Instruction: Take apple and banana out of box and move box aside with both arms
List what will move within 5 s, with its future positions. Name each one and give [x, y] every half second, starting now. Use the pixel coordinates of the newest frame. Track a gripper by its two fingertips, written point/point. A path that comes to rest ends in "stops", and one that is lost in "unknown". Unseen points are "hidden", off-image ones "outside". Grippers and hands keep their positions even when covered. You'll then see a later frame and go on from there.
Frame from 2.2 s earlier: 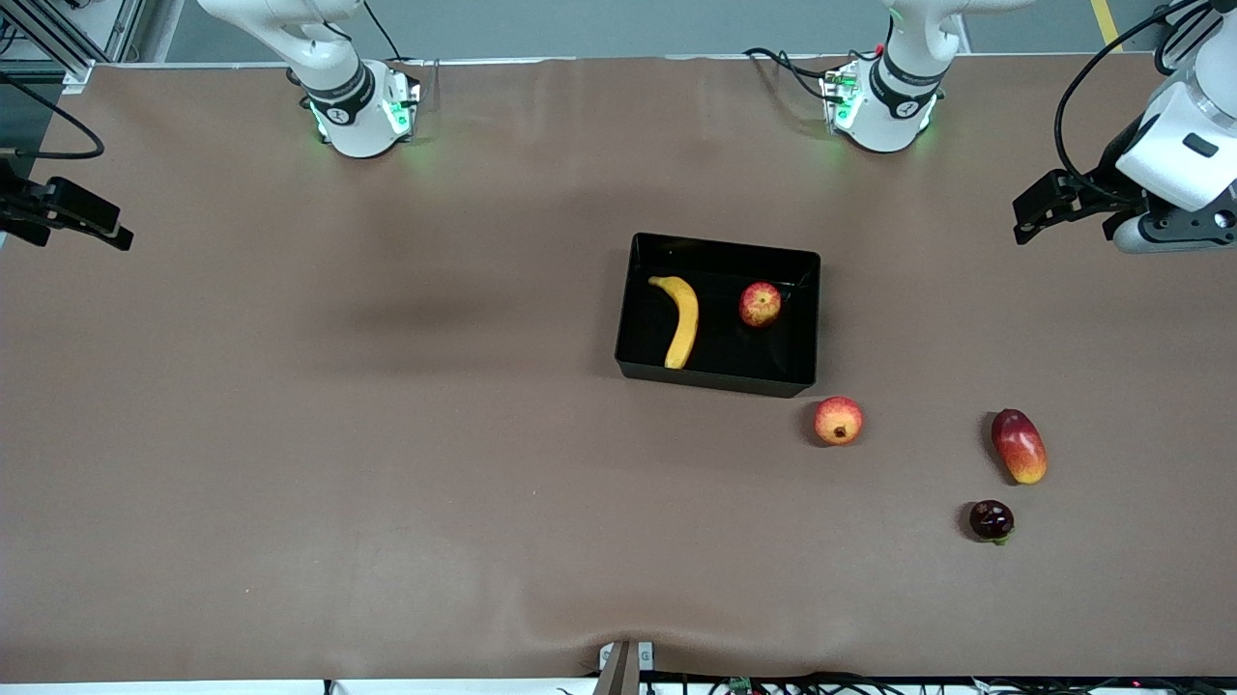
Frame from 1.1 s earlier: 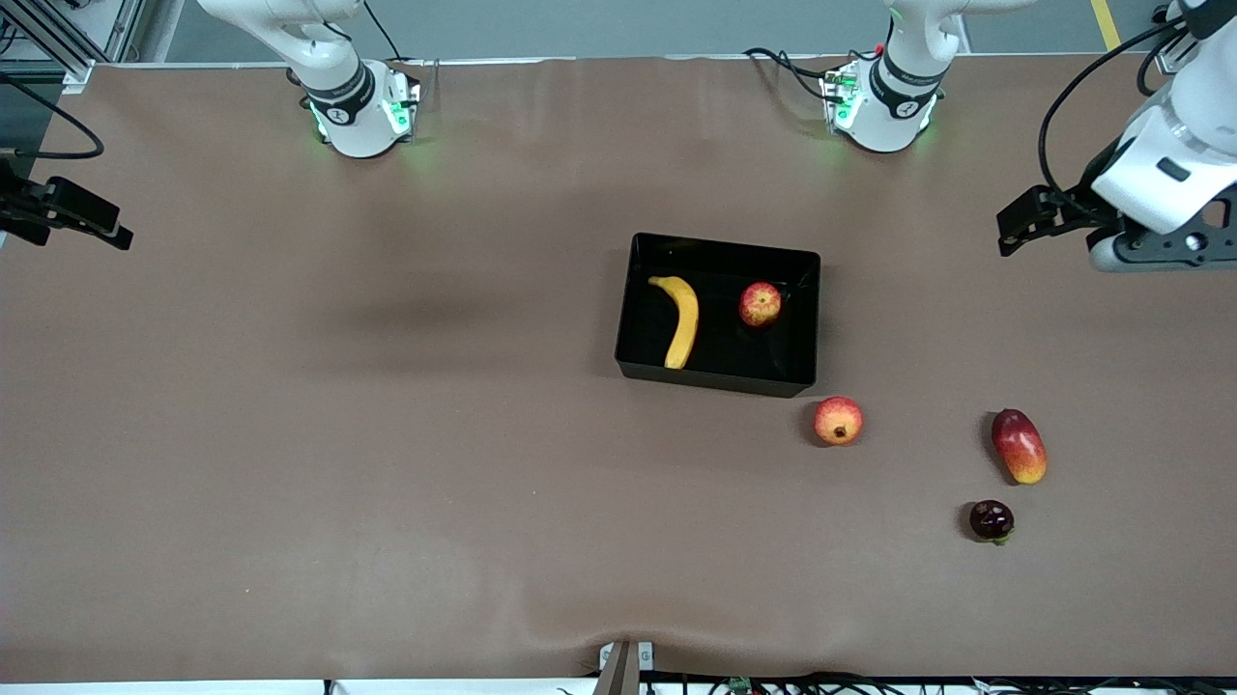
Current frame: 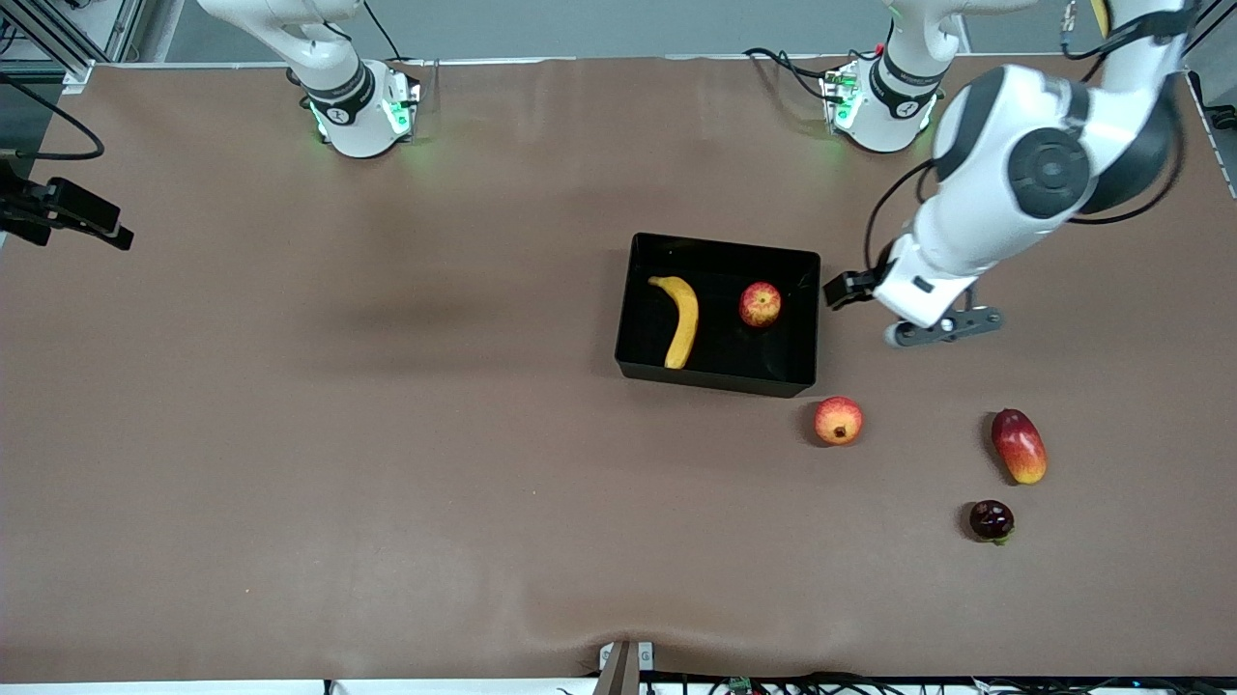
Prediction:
red-yellow apple: [760, 303] [760, 303] [760, 303] [760, 303] [760, 303] [760, 303] [784, 312] [816, 324] [848, 337] [922, 365] [951, 401]
robot's left gripper: [837, 304]/[898, 293] [778, 306]/[830, 289] [742, 306]/[790, 288] [737, 307]/[783, 290] [736, 308]/[781, 292] [736, 310]/[778, 296] [737, 315]/[771, 304] [753, 314]/[792, 301] [814, 334]/[856, 319] [897, 367]/[941, 356] [931, 404]/[973, 394]
robot's right gripper: [51, 238]/[128, 243] [53, 238]/[129, 243] [55, 239]/[131, 243] [55, 239]/[131, 243] [56, 239]/[131, 243] [57, 239]/[132, 243] [52, 244]/[127, 249] [106, 314]/[171, 317] [240, 421]/[275, 431] [336, 459]/[366, 474] [396, 453]/[427, 469]

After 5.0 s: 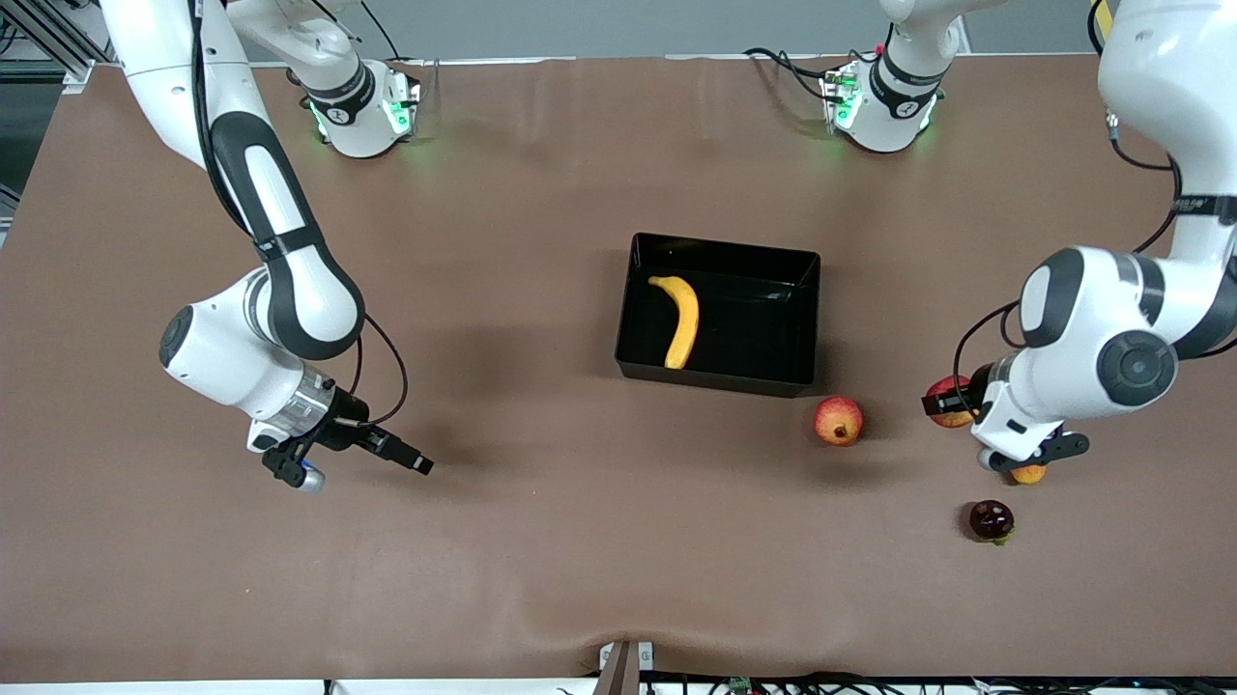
robot's left gripper: [931, 405]/[972, 395] [929, 408]/[966, 397] [923, 412]/[958, 401] [919, 421]/[968, 407] [861, 390]/[916, 377] [759, 347]/[816, 341] [683, 320]/[737, 318] [666, 311]/[718, 311] [660, 316]/[710, 318] [666, 319]/[711, 322] [673, 322]/[704, 323]
robot's right gripper: [396, 453]/[427, 469] [399, 432]/[433, 436] [408, 360]/[434, 360] [426, 306]/[454, 314] [423, 325]/[454, 328] [405, 333]/[436, 333] [395, 350]/[426, 350] [380, 359]/[406, 341] [417, 353]/[443, 318] [430, 348]/[459, 312] [421, 365]/[455, 332]

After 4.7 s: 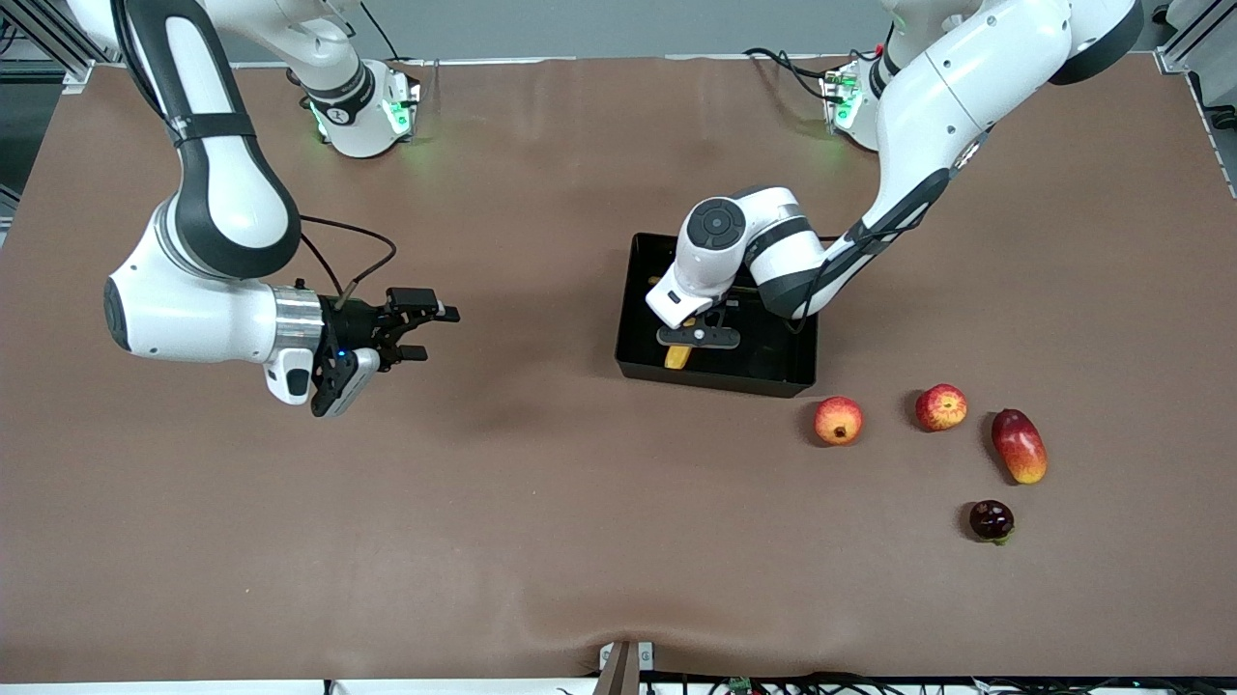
yellow banana: [682, 319] [684, 320] [682, 330] [688, 334] [766, 353] [848, 372] [923, 419] [937, 473] [931, 489] [924, 485] [922, 483]
black box: [719, 313] [719, 313] [719, 320] [723, 328] [723, 328] [723, 328] [723, 328] [723, 328] [703, 345] [649, 361] [517, 380]
robot's left gripper: [670, 321]/[708, 323] [678, 323]/[697, 324] [676, 332]/[695, 333] [681, 330]/[702, 330] [734, 326]/[756, 325] [846, 368]/[871, 368] [928, 421]/[953, 424] [939, 482]/[963, 486] [929, 496]/[951, 499] [923, 489]/[943, 491] [917, 487]/[946, 490]
robot's right gripper: [427, 351]/[457, 316] [428, 369]/[466, 338] [463, 363]/[505, 335] [485, 355]/[528, 330] [512, 344]/[557, 320] [545, 328]/[590, 309] [599, 344]/[643, 333] [615, 349]/[642, 344] [614, 357]/[619, 357] [556, 368]/[561, 368] [417, 393]/[422, 392]

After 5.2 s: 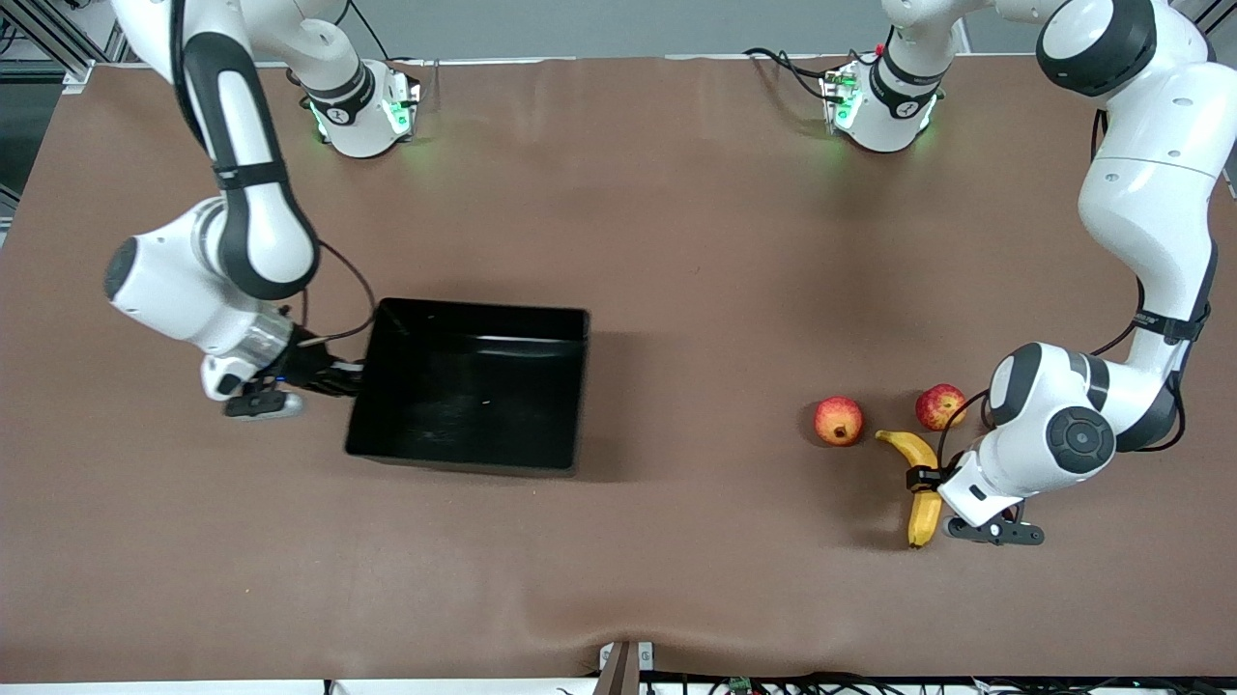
black box: [470, 386] [335, 391] [291, 391] [264, 389] [244, 388] stops
robot's left gripper: [916, 489]/[957, 493] [933, 474]/[993, 479] [983, 421]/[1052, 422] [1025, 377]/[1108, 376] [1037, 327]/[1126, 322] [1019, 301]/[1107, 297] [1030, 258]/[1117, 249] [1049, 242]/[1135, 230] stops
robot's right gripper: [378, 399]/[382, 398] [244, 401]/[248, 401] [158, 390]/[162, 390] [163, 399]/[166, 399] [136, 417]/[159, 412] [66, 438]/[113, 425] [54, 436]/[115, 421] [32, 369]/[101, 358] [54, 316]/[130, 311] [69, 279]/[147, 278] [69, 273]/[149, 271]

